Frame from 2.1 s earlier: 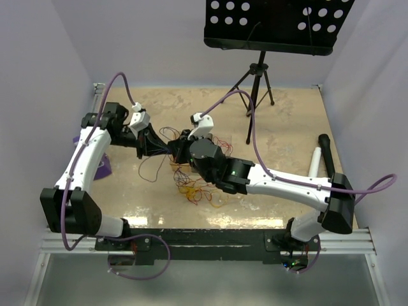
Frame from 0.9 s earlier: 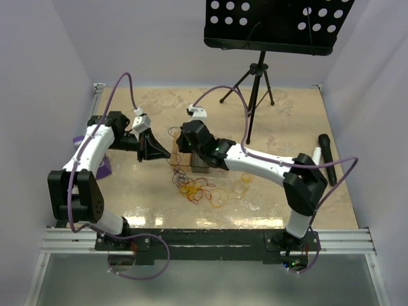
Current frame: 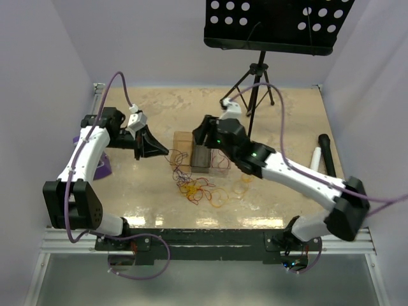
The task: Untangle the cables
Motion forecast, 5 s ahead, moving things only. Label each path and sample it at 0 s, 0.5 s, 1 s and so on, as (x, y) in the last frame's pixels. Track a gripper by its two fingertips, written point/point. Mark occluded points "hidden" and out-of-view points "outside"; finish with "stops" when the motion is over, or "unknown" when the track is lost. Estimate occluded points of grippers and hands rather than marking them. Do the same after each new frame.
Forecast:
dark purple cable: (179, 165) (177, 159) (173, 159) (171, 155) (167, 144) (164, 130) (162, 108) (161, 113) (163, 117) (167, 120) (167, 123)
yellow, red and purple cable tangle: (201, 191) (201, 191) (201, 191) (203, 194) (210, 202) (216, 208) (225, 207) stops
robot's left gripper: (169, 151)/(169, 151) (165, 138)/(165, 138) (164, 138)/(164, 138) (163, 138)/(163, 138) (150, 109)/(150, 109) (142, 88)/(142, 88) (122, 53)/(122, 53) (126, 66)/(126, 67) (139, 84)/(139, 84) (151, 91)/(151, 92) (155, 95)/(155, 95)
robot's right gripper: (194, 132)/(207, 133) (181, 179)/(194, 172) (172, 188)/(187, 180) (186, 190)/(186, 190) (200, 207)/(200, 207) (213, 219)/(213, 219) (222, 219)/(222, 219) (201, 206)/(211, 209) (194, 183)/(211, 185) (204, 179)/(220, 182) (216, 177)/(231, 181)

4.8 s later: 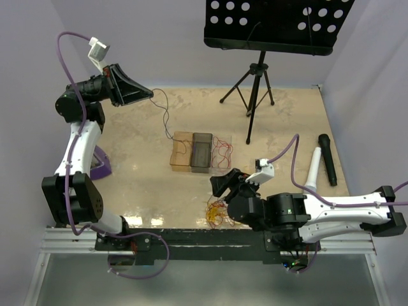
dark purple cable: (170, 122) (166, 127) (171, 134) (177, 141) (180, 150) (182, 161) stops
robot's left gripper: (153, 92)/(152, 92) (158, 99)/(158, 99) (161, 100)/(161, 101) (171, 114)/(171, 115) (175, 115)/(175, 116) (176, 111)/(177, 112) (186, 144)/(187, 152) (192, 161)/(192, 170) (196, 159)/(196, 166) (195, 158)/(196, 161) (194, 159)/(194, 159)
robot's right gripper: (212, 177)/(227, 181) (220, 177)/(234, 182) (220, 177)/(234, 182) (222, 177)/(237, 182) (223, 176)/(237, 182) (225, 177)/(239, 182) (226, 177)/(240, 183) (225, 178)/(240, 184) (226, 179)/(241, 184) (229, 178)/(243, 184) (230, 178)/(244, 184)

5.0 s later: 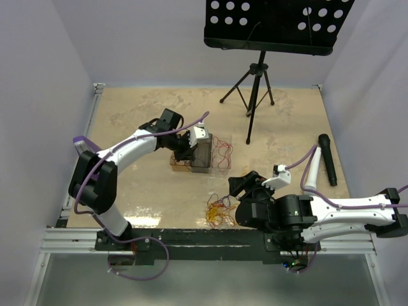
robot's left gripper: (194, 159)/(194, 159) (183, 145)/(183, 145) (173, 146)/(173, 146) (179, 147)/(179, 147) (181, 148)/(181, 148) (182, 146)/(185, 152) (181, 138)/(185, 144) (192, 155)/(196, 165) (192, 154)/(193, 155) (186, 151)/(187, 151) (183, 155)/(183, 156)

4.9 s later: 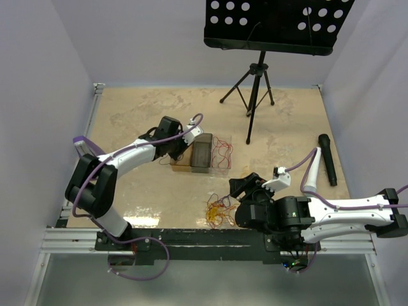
robot's left gripper: (182, 152)/(182, 152) (184, 154)/(187, 159) (178, 140)/(186, 151) (155, 152)/(162, 162) (154, 158)/(159, 167) (154, 158)/(159, 168) (161, 159)/(165, 169) (161, 156)/(164, 165) (166, 154)/(169, 162) (172, 149)/(174, 156) (178, 152)/(181, 159)

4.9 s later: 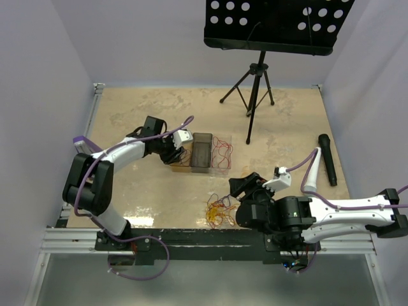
robot's left gripper: (177, 153)/(180, 160) (179, 152)/(182, 160) (165, 131)/(174, 149) (153, 137)/(163, 153) (153, 141)/(163, 156) (153, 142)/(162, 158) (152, 144)/(162, 159) stops
robot's right gripper: (231, 179)/(243, 186) (226, 173)/(239, 179) (195, 150)/(210, 153) (187, 157)/(203, 158) (182, 159)/(196, 160) (186, 158)/(193, 158) (186, 149)/(190, 149) (182, 154)/(195, 155) (184, 156)/(198, 158) (187, 156)/(195, 157) (193, 153)/(194, 153)

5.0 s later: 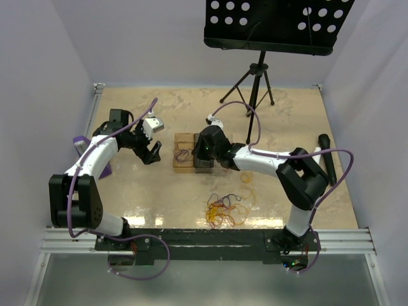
three-compartment plastic tray: (203, 154) (203, 154) (204, 154) (204, 154) (205, 154) (207, 154) (207, 154) (207, 154) (203, 154) (197, 155) (194, 156)
red cable: (224, 152) (224, 152) (224, 152) (224, 152) (225, 151) (226, 151) (226, 151) (226, 151) (223, 153) (216, 156) (214, 157)
robot's left gripper: (150, 144)/(160, 159) (150, 145)/(160, 160) (149, 145)/(159, 160) (148, 144)/(159, 159) (148, 146)/(158, 161) (139, 143)/(151, 156) (140, 143)/(151, 156) (156, 147)/(165, 162) (157, 148)/(166, 164) (155, 142)/(165, 158) (156, 143)/(164, 159)
robot's right gripper: (193, 152)/(194, 153) (188, 145)/(188, 145) (193, 153)/(193, 153) (184, 148)/(184, 148) (187, 157)/(188, 157) (179, 146)/(188, 145) (176, 152)/(178, 152) (204, 141)/(216, 143) (240, 147)/(251, 151) (232, 156)/(242, 160) (228, 152)/(239, 156)

